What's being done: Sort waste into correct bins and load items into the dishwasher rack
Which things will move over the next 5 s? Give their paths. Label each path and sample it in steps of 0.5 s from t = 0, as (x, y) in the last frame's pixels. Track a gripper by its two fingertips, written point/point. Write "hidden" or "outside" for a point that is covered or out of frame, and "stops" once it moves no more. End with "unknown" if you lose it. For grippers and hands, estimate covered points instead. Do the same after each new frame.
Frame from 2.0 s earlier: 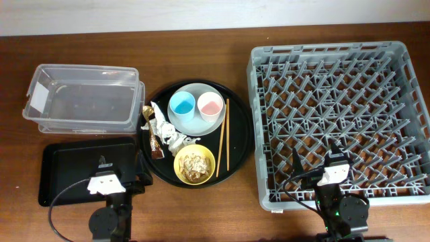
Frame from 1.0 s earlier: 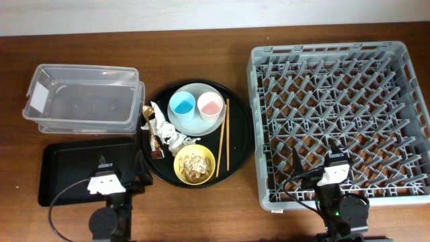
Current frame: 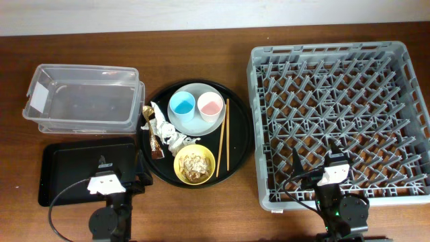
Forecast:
gold foil wrapper: (153, 132) (153, 132) (153, 132) (153, 132) (150, 132) (147, 130) hidden hidden (88, 106) stops
robot's left gripper: (104, 156)/(139, 150) (113, 157)/(149, 155) (123, 140)/(135, 138) (147, 149)/(159, 148) (151, 150)/(158, 149) (141, 125)/(141, 125) (106, 102)/(107, 102) (104, 105)/(120, 95) (155, 129)/(177, 133) (159, 134)/(183, 143) (162, 138)/(183, 146)

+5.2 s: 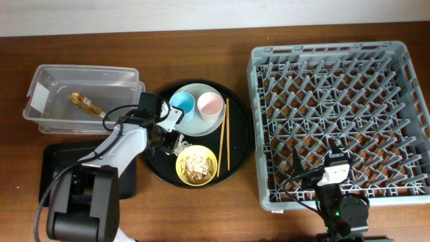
crumpled white napkin: (167, 132) (160, 99) hidden (111, 103) (111, 103) (111, 103) (111, 100) stops
black rectangular tray: (88, 171) (88, 171) (88, 171) (88, 171) (88, 171) (88, 171) (88, 159) (88, 155) stops
robot's left gripper: (172, 141)/(174, 142) (156, 96)/(156, 96) (103, 94)/(118, 93) (88, 148)/(88, 148) (79, 222)/(79, 222) (85, 216)/(85, 216) (87, 200)/(89, 194) (107, 181)/(116, 169) (173, 171)/(200, 178) (206, 166)/(226, 172) (217, 165)/(219, 166)

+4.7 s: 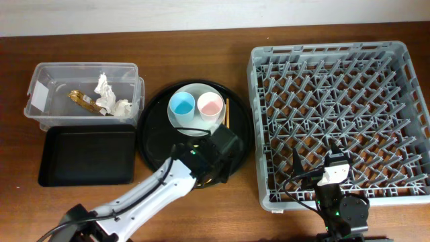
yellow bowl: (196, 165) (196, 165) (196, 165) (190, 162) (128, 150) (96, 143) (94, 141) (91, 140) (103, 141) (113, 143) (113, 143)
food scraps: hidden hidden hidden hidden (95, 149) (95, 152) (94, 158) (93, 164) stops
robot's left gripper: (214, 163)/(223, 166) (214, 166)/(219, 168) (212, 168)/(221, 171) (213, 171)/(213, 171) (129, 129)/(129, 129) (92, 141)/(92, 141) (87, 136)/(87, 136) (85, 134)/(85, 134) (85, 129)/(84, 127) (95, 113)/(95, 111) (97, 157)/(103, 151)

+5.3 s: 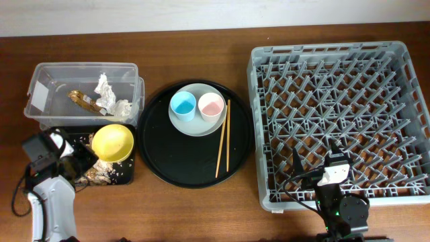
yellow bowl: (113, 143) (112, 144) (101, 141) (82, 129) (83, 120) (146, 131) (182, 158) stops
robot's left gripper: (86, 158)/(92, 153) (93, 157)/(97, 153) (95, 152)/(95, 152) (59, 143)/(59, 143) (60, 120)/(60, 120) (142, 138)/(142, 138) (164, 159)/(164, 159) (148, 137)/(180, 134) (147, 127)/(179, 124) stops

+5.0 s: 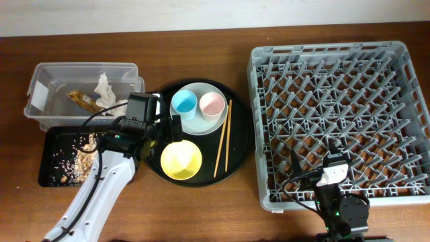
wooden chopstick: (221, 141) (221, 141) (221, 141) (221, 141) (228, 138) (245, 129) (262, 121) (271, 123) (270, 134) stops
robot's left gripper: (147, 127)/(179, 124) (144, 110)/(177, 107) (60, 119)/(94, 97) (63, 125)/(97, 104) (63, 125)/(97, 104) (66, 131)/(99, 110) stops
robot's right gripper: (294, 150)/(329, 143) (300, 139)/(335, 136) (226, 145)/(238, 144) (212, 150)/(219, 150) (220, 148)/(226, 148) (224, 149)/(224, 149) (275, 125)/(276, 125) (274, 127)/(274, 127) (266, 133)/(273, 133) (229, 139)/(236, 138) (226, 138)/(233, 138)

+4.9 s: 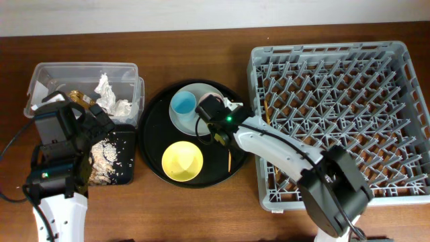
wooden chopstick: (231, 136) (231, 136) (238, 127) (254, 119) (269, 130) (268, 134) stops
robot's right gripper: (228, 138)/(234, 138) (230, 135)/(235, 135) (233, 138)/(233, 138) (282, 120)/(282, 120) (268, 135)/(270, 134) (266, 135)/(271, 134) (225, 143)/(233, 140) (165, 187)/(172, 176) (162, 180)/(168, 169) (171, 182)/(175, 175) (176, 181)/(177, 179)

